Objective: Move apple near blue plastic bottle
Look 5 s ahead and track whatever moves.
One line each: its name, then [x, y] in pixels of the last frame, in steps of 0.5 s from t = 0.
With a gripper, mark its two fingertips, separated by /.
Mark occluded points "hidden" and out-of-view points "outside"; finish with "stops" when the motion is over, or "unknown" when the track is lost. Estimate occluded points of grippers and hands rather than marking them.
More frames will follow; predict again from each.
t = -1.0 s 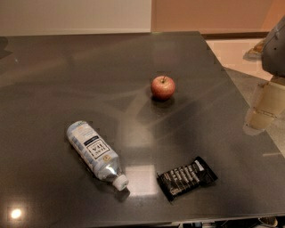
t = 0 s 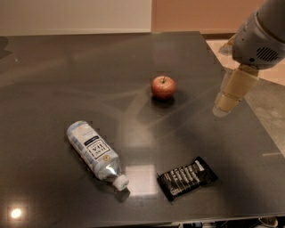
red apple: [163, 88] [163, 88] [163, 88] [163, 88] [163, 88] [163, 87] [163, 87] [153, 91] [141, 100] [133, 112] [126, 122]
robot gripper: [219, 113]/[221, 51] [199, 106]/[206, 52] [182, 102]/[192, 55] [170, 103]/[181, 60] [164, 102]/[175, 66] [162, 100]/[170, 72] [159, 98]/[166, 78] [151, 104]/[156, 81] [141, 114]/[143, 88] [135, 127]/[132, 99] [130, 138]/[123, 108]

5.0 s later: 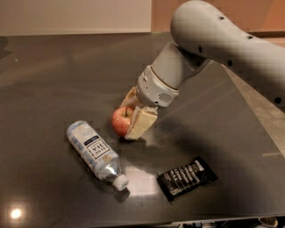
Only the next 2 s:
red apple: [126, 122] [124, 127] [124, 130] stops
robot gripper: [130, 138]/[123, 108] [129, 143]/[120, 112] [128, 146]/[119, 115] [129, 149]/[118, 115] [132, 154]/[115, 111]

